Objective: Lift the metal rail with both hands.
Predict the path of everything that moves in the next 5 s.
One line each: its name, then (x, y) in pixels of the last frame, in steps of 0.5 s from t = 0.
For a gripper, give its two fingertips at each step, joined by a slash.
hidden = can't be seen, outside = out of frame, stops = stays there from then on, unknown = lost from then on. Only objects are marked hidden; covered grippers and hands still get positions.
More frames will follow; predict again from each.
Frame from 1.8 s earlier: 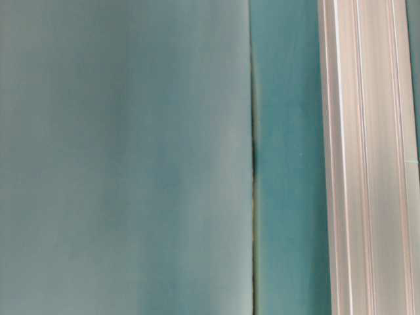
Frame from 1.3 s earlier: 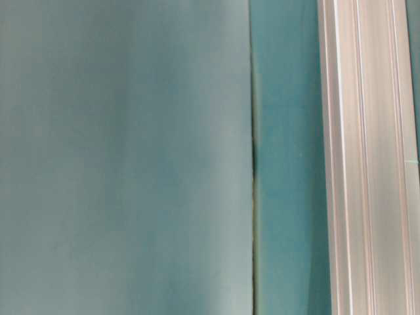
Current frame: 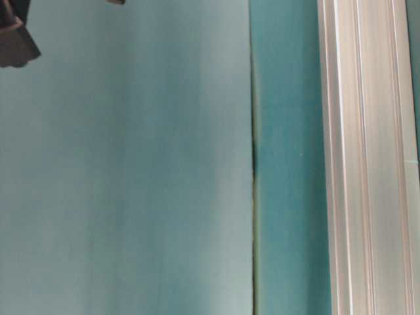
silver metal rail: (371, 161) (371, 161) (371, 161) (371, 161) (371, 161) (371, 161) (347, 161) (261, 161) (173, 160) hidden hidden
right gripper: outside (247, 1)/(242, 0) (287, 12)/(280, 13) (327, 11)/(319, 14) (356, 6)/(344, 13) (364, 2)/(353, 9) (340, 1)/(331, 6) (318, 1)/(308, 5) outside outside outside

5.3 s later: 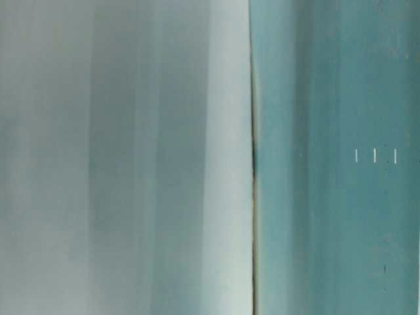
silver metal rail: hidden hidden (16, 154) (137, 154) (248, 155) (299, 157) (344, 159) (356, 162) (370, 157) (372, 158) (374, 160)

